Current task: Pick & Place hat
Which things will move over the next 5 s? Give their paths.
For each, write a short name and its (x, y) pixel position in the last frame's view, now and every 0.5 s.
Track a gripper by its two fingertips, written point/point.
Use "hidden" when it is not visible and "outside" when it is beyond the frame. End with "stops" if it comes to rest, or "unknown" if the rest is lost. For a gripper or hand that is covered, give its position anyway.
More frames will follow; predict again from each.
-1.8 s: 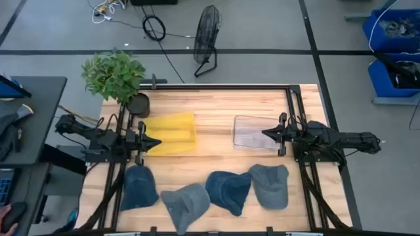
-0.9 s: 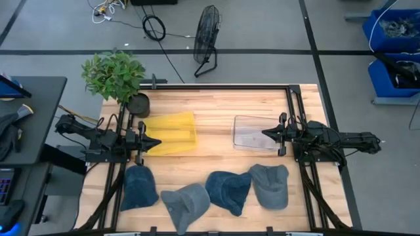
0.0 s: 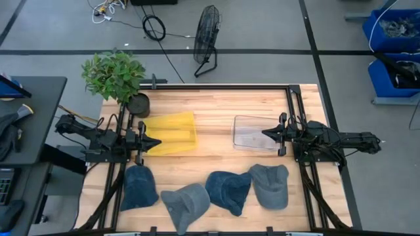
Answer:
robot's left gripper: (161, 142)/(161, 142) (161, 142)/(161, 142) (161, 142)/(161, 142) (161, 142)/(161, 142) (161, 142)/(161, 142) (161, 142)/(161, 142) (161, 141)/(161, 141) (158, 131)/(159, 132) (148, 111)/(149, 119) (162, 118)/(164, 126) (163, 120)/(165, 127)
robot's right gripper: (262, 132)/(262, 132) (262, 132)/(262, 132) (262, 132)/(262, 132) (262, 132)/(262, 132) (262, 132)/(262, 132) (262, 133)/(262, 133) (262, 132)/(262, 131) (269, 124)/(268, 122) (276, 126)/(274, 122) (248, 155)/(248, 152) (270, 174)/(272, 171)

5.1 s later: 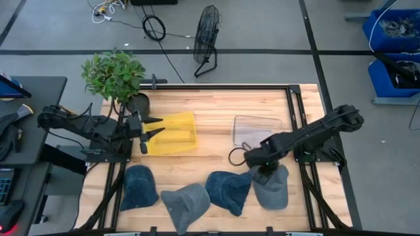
gray cap: (270, 186) (270, 186) (270, 186) (266, 187) (263, 188) (257, 161) (259, 140) (262, 121) (258, 118) (254, 131) (259, 127)
robot's right gripper: (265, 178)/(267, 174) (262, 181)/(266, 176) (262, 179)/(268, 173) (260, 184)/(261, 184) (257, 187)/(257, 186) (259, 152)/(259, 152) (254, 112)/(254, 112) (260, 124)/(260, 124) (260, 117)/(260, 116) (255, 130)/(255, 130) (260, 130)/(260, 129)

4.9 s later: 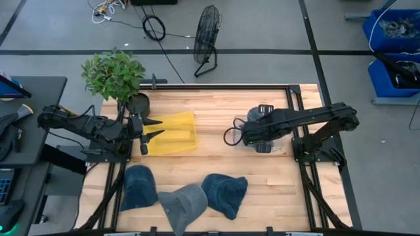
clear plastic bin: (259, 133) (262, 128) (262, 128) (262, 127) (262, 127) (262, 127) (262, 127) (262, 127) (262, 126) (263, 123) (264, 121)
robot's right gripper: (258, 128)/(258, 128) (257, 130)/(257, 130) (251, 135)/(251, 134) (251, 130)/(251, 128) (263, 132)/(263, 128) (255, 158)/(255, 158) (264, 150)/(264, 150) (268, 137)/(268, 137) (264, 147)/(264, 147) (272, 131)/(272, 131) (257, 127)/(257, 127)

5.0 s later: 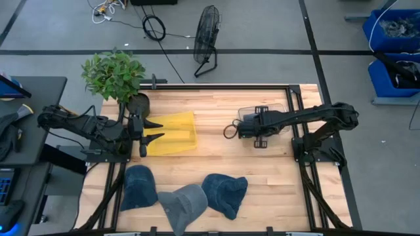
gray cap: (183, 206) (183, 206) (183, 206) (183, 206) (186, 200) (190, 194) (198, 175) (209, 148) (211, 140) (210, 142) (211, 146)
robot's left gripper: (163, 126)/(164, 133) (164, 128)/(164, 135) (168, 154)/(167, 161) (176, 179)/(171, 188) (178, 194)/(173, 203) (183, 196)/(181, 202) (194, 169)/(194, 169) (203, 140)/(203, 140) (204, 139)/(204, 139) (202, 137)/(202, 138) (199, 135)/(200, 139)
robot's right gripper: (257, 127)/(257, 127) (243, 124)/(243, 124) (222, 148)/(222, 147) (215, 166)/(215, 159) (215, 172)/(215, 163) (215, 174)/(216, 165) (207, 174)/(207, 166) (201, 146)/(203, 139) (209, 137)/(211, 130) (212, 136)/(212, 136) (214, 138)/(214, 138)

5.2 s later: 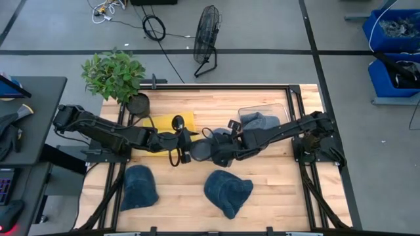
gray cap: (260, 125) (260, 125) (261, 125) (263, 123) (267, 120) (270, 119) (272, 119) (273, 120) (273, 121) stops
gray cap: (211, 147) (238, 132) (253, 127) (260, 121) (257, 113) (259, 109) (270, 110) (278, 111) (275, 114) (272, 117) (270, 120)
clear plastic bin: (264, 121) (264, 121) (264, 121) (265, 120) (269, 117) (272, 115) (274, 116) (275, 117) (275, 119) stops
robot's left gripper: (198, 134)/(200, 140) (197, 134)/(199, 140) (196, 133)/(197, 139) (196, 133)/(197, 139) (196, 133)/(197, 139) (196, 133)/(197, 139) (196, 133)/(197, 139) (196, 133)/(197, 139) (196, 133)/(197, 139) (196, 133)/(197, 139) (187, 135)/(188, 141)
robot's right gripper: (219, 140)/(219, 140) (246, 126)/(246, 125) (254, 118)/(255, 117) (268, 119)/(269, 118) (262, 115)/(263, 114) (269, 104)/(269, 104) (287, 114)/(287, 114) (279, 110)/(279, 110) (274, 115)/(275, 114) (278, 117)/(282, 115) (275, 107)/(279, 104)

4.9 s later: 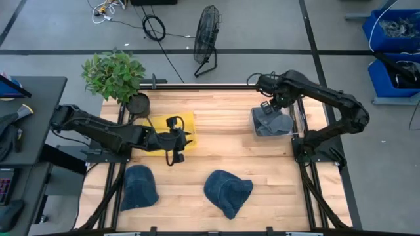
dark blue cap: (139, 188) (139, 188) (139, 188) (139, 188) (137, 189) (137, 190) (139, 189) (149, 176) (162, 156) (168, 151) (173, 146)
yellow plastic bin: (170, 134) (170, 134) (170, 134) (170, 134) (170, 134) (170, 134) (170, 134) (170, 134) (170, 135) (171, 139) (171, 143)
robot's left gripper: (191, 135)/(192, 140) (167, 147)/(167, 153) (148, 169)/(148, 174) (138, 180)/(139, 185) (136, 182)/(137, 187) (136, 183)/(136, 191) (139, 181)/(138, 190) (148, 180)/(148, 180) (158, 137)/(158, 137) (171, 126)/(170, 126) (175, 143)/(175, 143)
robot's right gripper: (278, 107)/(283, 105) (246, 127)/(250, 124) (229, 150)/(230, 145) (223, 136)/(226, 132) stops

